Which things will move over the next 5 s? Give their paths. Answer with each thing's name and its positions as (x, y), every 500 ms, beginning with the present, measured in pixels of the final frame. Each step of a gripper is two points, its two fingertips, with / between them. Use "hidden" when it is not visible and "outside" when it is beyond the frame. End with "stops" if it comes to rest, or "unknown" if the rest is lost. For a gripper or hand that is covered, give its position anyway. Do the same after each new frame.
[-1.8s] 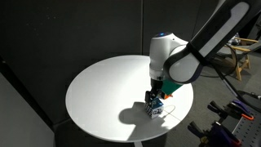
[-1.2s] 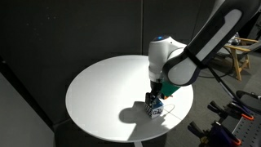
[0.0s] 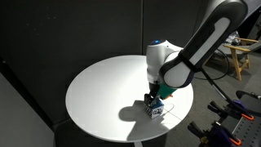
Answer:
black-and-white patterned soft cube with blue top: (154, 108) (154, 108) (154, 108) (154, 107) (154, 103) (153, 93) (151, 81) (153, 76) (153, 75) (153, 76) (155, 73)
gripper: (162, 99)/(151, 106) (162, 99)/(151, 106) (160, 101)/(153, 106) (157, 103)/(155, 104) (158, 99)/(156, 100) (155, 90)/(153, 91) (154, 77)/(152, 77) (156, 72)/(154, 72) (156, 72)/(154, 72) (156, 72)/(154, 72) (157, 70)/(155, 70)

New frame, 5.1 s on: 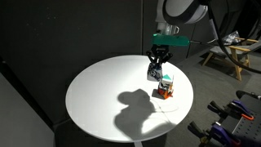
black-and-white patterned soft cube with blue top: (155, 73) (160, 70) (162, 69) (165, 69) (166, 68) (167, 68) (167, 69) (167, 69) stops
gripper: (158, 69)/(156, 69) (162, 66)/(160, 66) (165, 65)/(163, 65) (168, 65)/(166, 65) (169, 64)/(167, 64) (169, 65)/(167, 64) (170, 65)/(168, 65) (170, 65)/(168, 65) (170, 65)/(168, 65) (170, 67)/(168, 66) (173, 67)/(165, 67)

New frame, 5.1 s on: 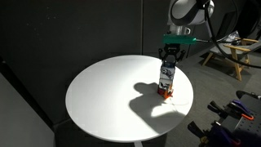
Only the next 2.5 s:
gripper: (174, 67)/(165, 66) (177, 66)/(161, 65) (176, 64)/(160, 63) (177, 63)/(162, 64) (181, 63)/(168, 67) (183, 58)/(173, 63)

